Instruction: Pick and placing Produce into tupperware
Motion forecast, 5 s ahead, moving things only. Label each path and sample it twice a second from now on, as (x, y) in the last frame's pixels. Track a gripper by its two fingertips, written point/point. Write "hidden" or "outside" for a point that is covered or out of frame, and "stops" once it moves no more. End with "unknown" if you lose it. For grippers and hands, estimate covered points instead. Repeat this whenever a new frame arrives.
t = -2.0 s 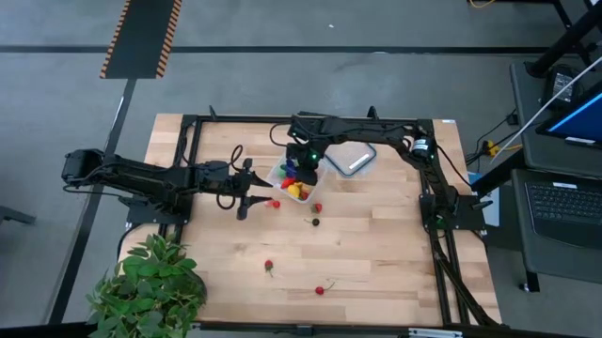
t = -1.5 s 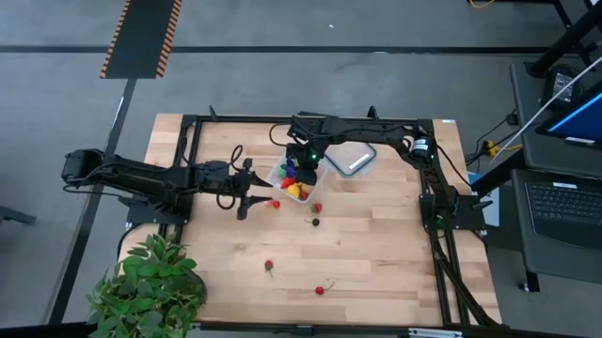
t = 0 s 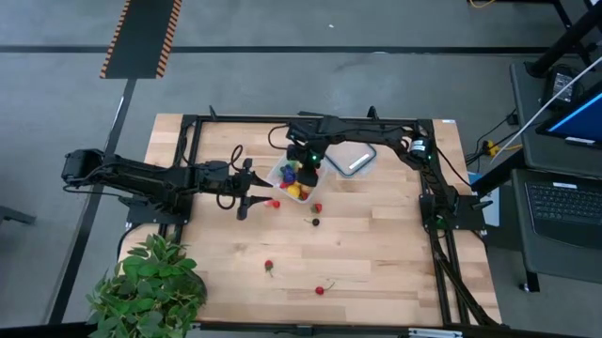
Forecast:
robot's left gripper: (273, 187)/(272, 198) (273, 187)/(272, 198) (273, 187)/(272, 198) (273, 187)/(273, 198) (275, 185)/(274, 196) (275, 185)/(275, 196) (273, 195)/(273, 207) stops
robot's right gripper: (301, 183)/(302, 178) (309, 182)/(309, 181) (318, 186)/(318, 186) (328, 194)/(328, 193) (335, 190)/(335, 190) (340, 192)/(340, 192) stops

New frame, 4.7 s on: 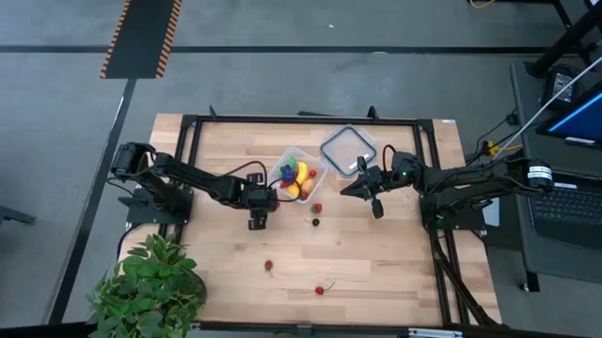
pink toy fruit: hidden hidden hidden hidden hidden hidden (256, 192) (255, 186) (260, 183) (273, 183) (278, 181)
robot's left gripper: (267, 197)/(267, 208) (270, 197)/(270, 207) (270, 198)/(270, 208) (269, 203)/(269, 207) (270, 201)/(270, 205) (264, 189)/(264, 194) (261, 191)/(261, 195) (257, 192)/(257, 196) (260, 179)/(261, 183) (278, 181)/(279, 186) (282, 175)/(282, 179)

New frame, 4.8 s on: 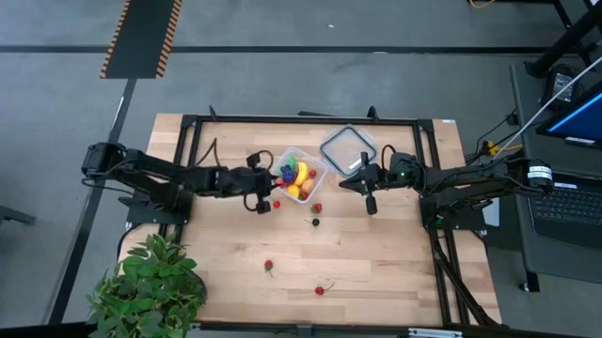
robot's left gripper: (281, 179)/(282, 183) (280, 173)/(280, 177) (285, 177)/(285, 181) (283, 178)/(283, 181) (280, 180)/(280, 184) (280, 180)/(279, 184) (279, 171)/(278, 179) (288, 171)/(289, 178) (287, 188)/(288, 194) (271, 195)/(272, 199) (257, 196)/(257, 198)
robot's right gripper: (339, 185)/(339, 184) (339, 185)/(339, 184) (339, 185)/(339, 184) (339, 185)/(339, 184) (339, 185)/(339, 184) (339, 185)/(339, 184) (339, 185)/(339, 184) (339, 185)/(339, 184) (339, 185)/(339, 184) (335, 193)/(335, 192) (340, 209)/(340, 208)

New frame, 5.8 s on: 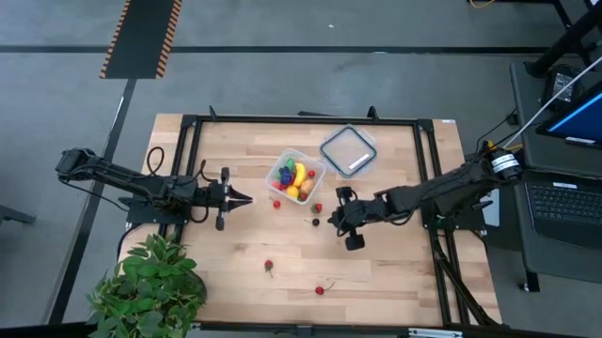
robot's right gripper: (328, 222)/(328, 221) (324, 215)/(324, 213) (324, 218)/(324, 210) (325, 220)/(323, 207) (326, 219)/(324, 206) (329, 216)/(327, 203) (323, 216)/(321, 204) (318, 216)/(316, 204) stops

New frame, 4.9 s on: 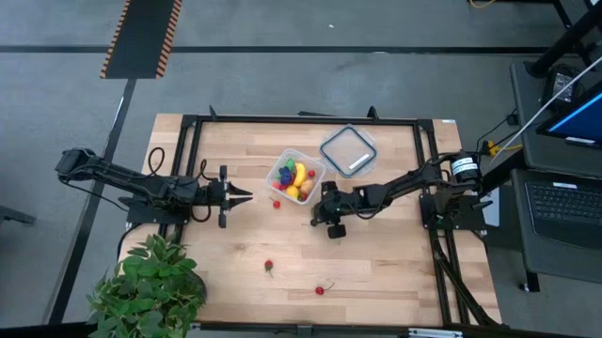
red strawberry: (316, 211) (315, 208) (325, 200) (331, 200) (337, 199) (341, 200) (339, 204) (324, 196) (299, 180) hidden hidden
robot's right gripper: (316, 216)/(315, 209) (314, 214)/(313, 206) (324, 206)/(323, 197) (326, 206)/(325, 198) (334, 204)/(334, 195) (341, 205)/(340, 196) (338, 210)/(337, 201) (322, 202)/(322, 194) (294, 185)/(295, 177) (300, 175)/(299, 167) (306, 176)/(304, 169)

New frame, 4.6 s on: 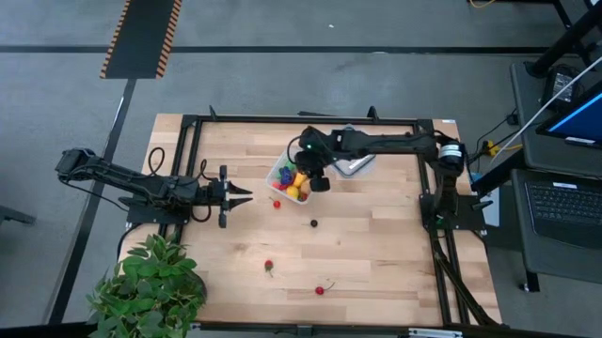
robot's right gripper: (302, 174)/(301, 167) (307, 177)/(305, 170) (305, 179)/(303, 172) (304, 175)/(302, 167) (305, 171)/(305, 170) (303, 181)/(303, 181) (301, 188)/(301, 188) (309, 188)/(309, 188) (325, 191)/(325, 191) (331, 194)/(331, 193) (331, 195)/(331, 194)

